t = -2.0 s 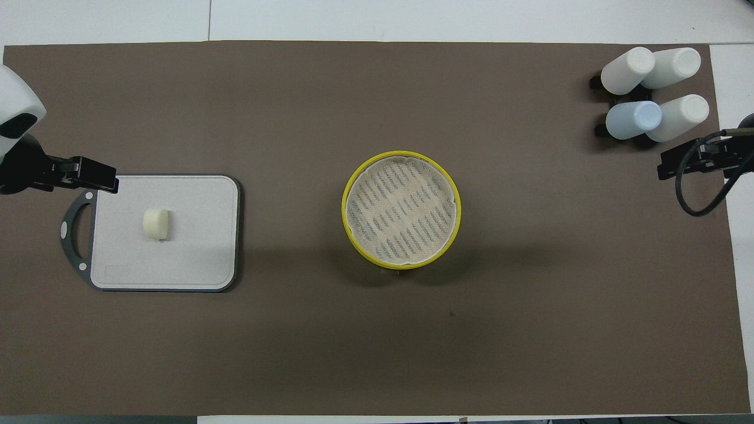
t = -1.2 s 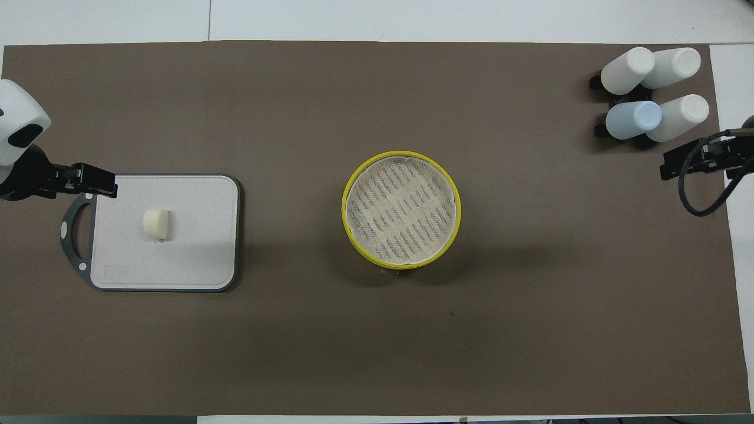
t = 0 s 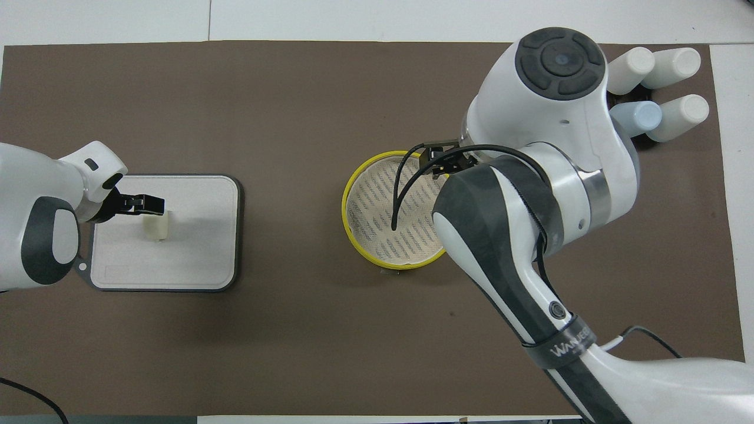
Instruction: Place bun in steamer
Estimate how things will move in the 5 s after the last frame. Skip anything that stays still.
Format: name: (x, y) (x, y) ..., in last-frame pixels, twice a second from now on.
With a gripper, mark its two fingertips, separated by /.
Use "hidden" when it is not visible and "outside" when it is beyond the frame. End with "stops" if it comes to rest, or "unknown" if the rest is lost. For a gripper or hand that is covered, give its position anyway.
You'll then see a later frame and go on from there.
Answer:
small white bun: (157, 224) (157, 224) (157, 224) (156, 224) (144, 215) (143, 210) (146, 208) (161, 203) (203, 190) (249, 183) hidden
yellow-rimmed translucent steamer lid: (402, 210) (402, 210) (402, 210) (402, 210) (402, 210) (402, 210) (402, 210) (416, 198) (489, 163) (588, 137) (620, 136)
robot's left gripper: (157, 208)/(112, 209) (167, 213)/(124, 212) (169, 221)/(144, 221) (166, 222)/(148, 222) (157, 211)/(138, 211) (156, 206)/(137, 207) (160, 204)/(141, 205) (169, 198)/(150, 200) (206, 183)/(186, 187) (294, 171)/(273, 179) (403, 194)/(385, 202)
robot's right gripper: (490, 171)/(437, 174) (420, 181)/(369, 181) (376, 201)/(327, 199) (370, 201)/(321, 199) (368, 205)/(322, 203) (365, 205)/(322, 203) (354, 207)/(336, 206) (346, 201)/(342, 201) (413, 146)/(408, 145) (525, 120)/(520, 119) (571, 116)/(566, 115)

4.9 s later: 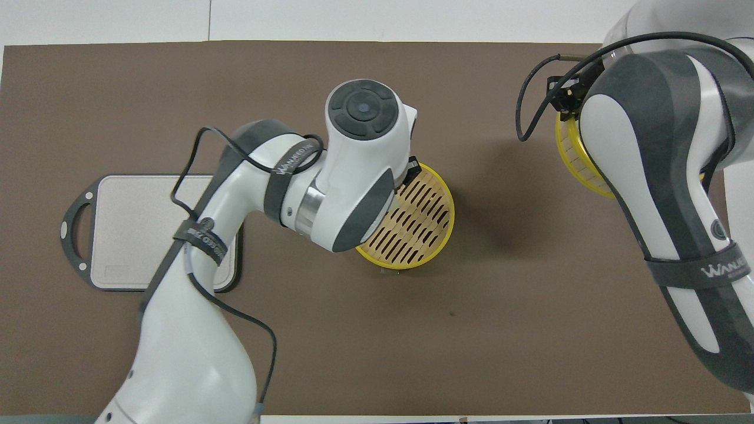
yellow-rimmed translucent steamer lid: (619, 137) (628, 135) (628, 135) (626, 135) (600, 141) hidden (429, 214) (418, 213) (407, 211) stops
robot's left gripper: (391, 189)/(372, 197) (403, 192)/(385, 200) (403, 207)/(384, 215) (414, 196)/(375, 213) (341, 149)/(299, 176) (184, 143)/(133, 167) (91, 183)/(32, 193) (102, 211)/(44, 218) (105, 201)/(45, 205) (96, 203)/(36, 209) (89, 202)/(29, 209)
robot's right gripper: (568, 116)/(563, 115) (578, 115)/(573, 115) (577, 117)/(572, 117) (574, 116)/(569, 115) (568, 118)/(563, 118) (463, 145)/(458, 144) (383, 185)/(379, 184) (355, 190)/(351, 189) stops

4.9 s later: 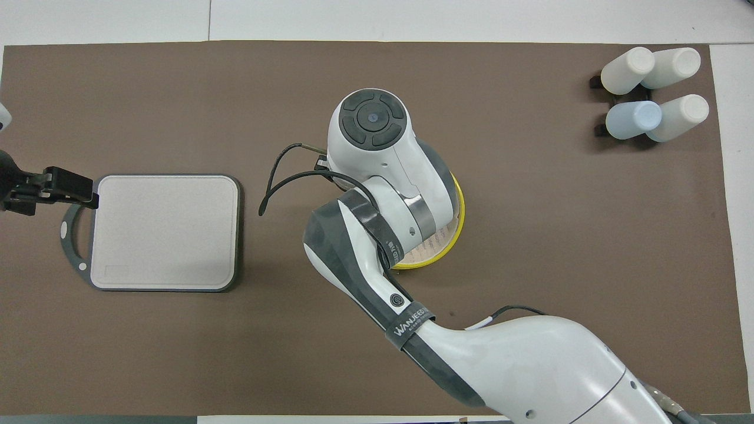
robot's right gripper: (351, 188)/(348, 187) (349, 189)/(346, 188) (348, 192)/(344, 191) (350, 195)/(341, 192) (405, 170)/(357, 156) (545, 129)/(488, 128) (658, 138)/(600, 138) (682, 157)/(626, 158) (701, 156)/(643, 160) (698, 163)/(640, 166) (698, 164)/(640, 168)

